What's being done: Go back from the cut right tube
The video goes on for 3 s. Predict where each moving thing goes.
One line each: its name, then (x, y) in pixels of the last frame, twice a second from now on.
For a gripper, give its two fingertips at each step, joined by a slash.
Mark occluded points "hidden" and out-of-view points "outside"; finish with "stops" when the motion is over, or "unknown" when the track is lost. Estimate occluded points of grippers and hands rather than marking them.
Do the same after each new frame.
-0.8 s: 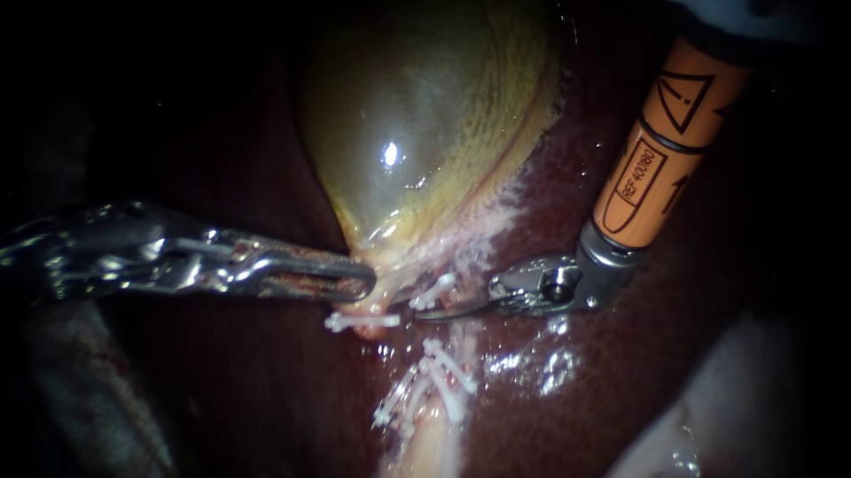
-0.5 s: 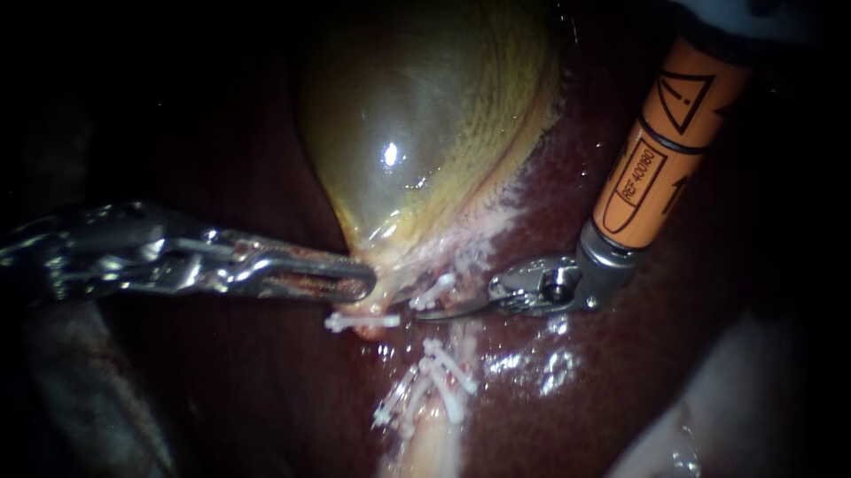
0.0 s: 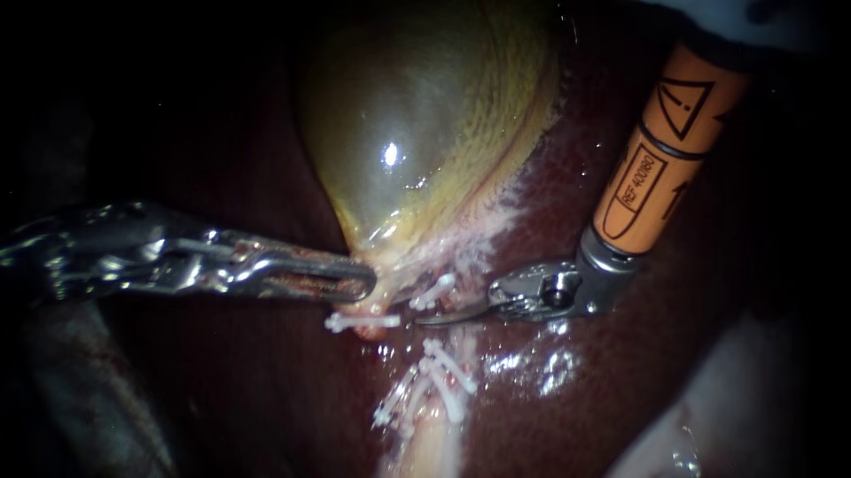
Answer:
green gallbladder: (422, 117) (422, 117) (423, 117) (424, 117) (427, 116) (437, 113) (440, 113)
left gripper: (375, 276)/(371, 285) (375, 276)/(371, 285) (379, 276)/(375, 285) (383, 275)/(379, 285) (391, 276)/(387, 286) (423, 278)/(418, 289) (433, 280)/(427, 291)
right scissors gripper: (416, 321)/(419, 324) (424, 333)/(427, 336) (458, 320)/(469, 341) (493, 306)/(510, 345) (520, 295)/(545, 349) stops

